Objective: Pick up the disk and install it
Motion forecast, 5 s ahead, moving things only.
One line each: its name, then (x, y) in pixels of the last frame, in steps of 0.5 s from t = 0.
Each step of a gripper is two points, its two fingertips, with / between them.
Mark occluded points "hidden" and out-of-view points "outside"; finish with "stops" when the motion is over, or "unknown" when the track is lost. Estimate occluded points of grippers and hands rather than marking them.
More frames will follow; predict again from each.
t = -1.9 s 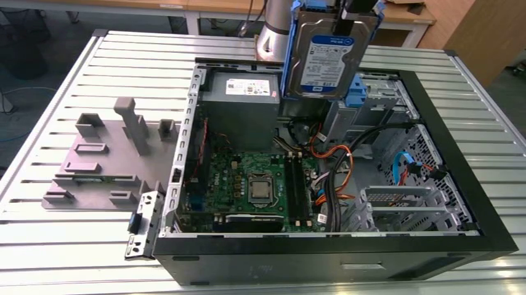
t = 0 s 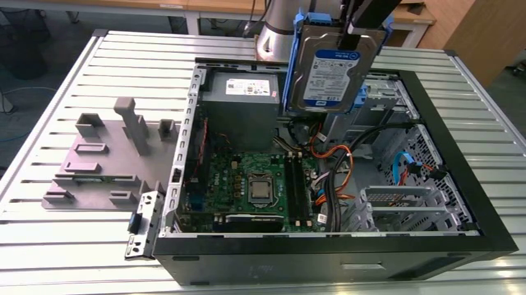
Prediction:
hard disk in blue caddy: (334, 65) (336, 69) (338, 73) (339, 78) (341, 83) (343, 88) (345, 94) (347, 100) (349, 106) (351, 112) (353, 118)
gripper: (343, 36)/(346, 48) (344, 41)/(348, 52) (346, 45)/(350, 58) (348, 50)/(352, 63) (350, 55)/(354, 68) (352, 60)/(356, 74) (354, 66)/(358, 80) (356, 71)/(360, 86) (358, 77)/(363, 92) (360, 82)/(365, 98) (362, 88)/(367, 105)

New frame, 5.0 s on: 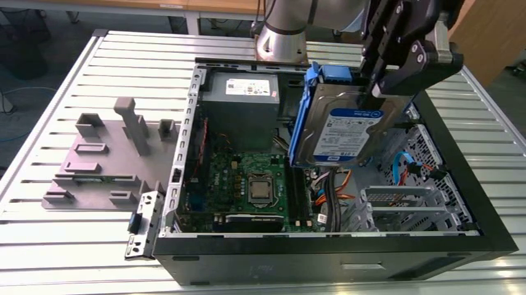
hard disk in blue caddy: (353, 118) (354, 124) (356, 130) (358, 136) (359, 139) (360, 142) (361, 144) (364, 145) (375, 146) (387, 146) (399, 147)
gripper: (362, 88)/(367, 105) (364, 94)/(370, 112) (367, 101)/(373, 119) (369, 107)/(375, 126) (371, 113)/(377, 132) (372, 114)/(378, 133) (372, 114)/(378, 134) (376, 114)/(383, 134) (388, 115)/(395, 134) (401, 116)/(409, 135) (413, 116)/(422, 135)

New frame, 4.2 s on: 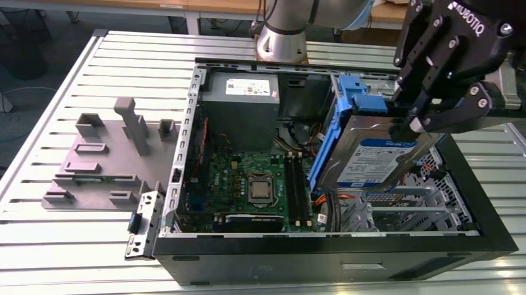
hard disk in blue caddy: (380, 146) (392, 146) (402, 147) (404, 147) (409, 148) (414, 148) (424, 149) (431, 150) (436, 152) (440, 155) (443, 157)
gripper: (393, 115)/(401, 134) (407, 116)/(415, 135) (416, 117)/(425, 136) (420, 117)/(429, 136) (424, 118)/(433, 137) (433, 119)/(442, 138) (443, 119)/(453, 138) (452, 120)/(462, 139) (458, 123)/(469, 142) (464, 126)/(475, 145) (468, 130)/(479, 149)

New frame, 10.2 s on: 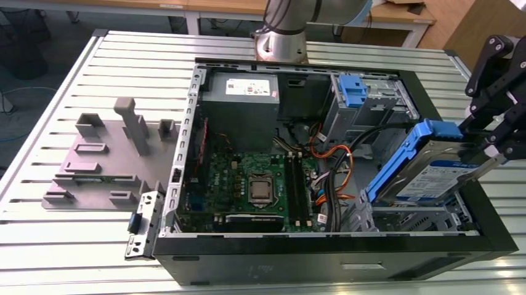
hard disk in blue caddy: (438, 164) (435, 167) (432, 170) (428, 174) (425, 178) (422, 181) (419, 184) (416, 187) (413, 190) (410, 193) (409, 194)
gripper: (460, 138)/(470, 157) (456, 143)/(465, 161) (451, 148)/(460, 166) (447, 153)/(455, 171) (443, 157)/(451, 176) (439, 162)/(446, 180) (435, 167)/(442, 185) (431, 171)/(438, 189) (428, 176)/(434, 193) (424, 180)/(431, 197) (423, 182)/(429, 199)

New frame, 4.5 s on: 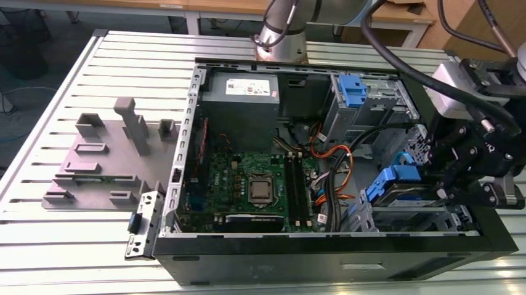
hard disk in blue caddy: (410, 193) (409, 194) (408, 195) (408, 195) (399, 204) (394, 210) stops
gripper: (424, 180)/(431, 197) (423, 182)/(429, 199) (423, 182)/(429, 200) (422, 180)/(430, 202) (422, 180)/(430, 202) (422, 177)/(432, 204) (422, 177)/(432, 204) (421, 177)/(431, 204) (419, 176)/(429, 203) (415, 175)/(425, 202) (413, 173)/(424, 200)

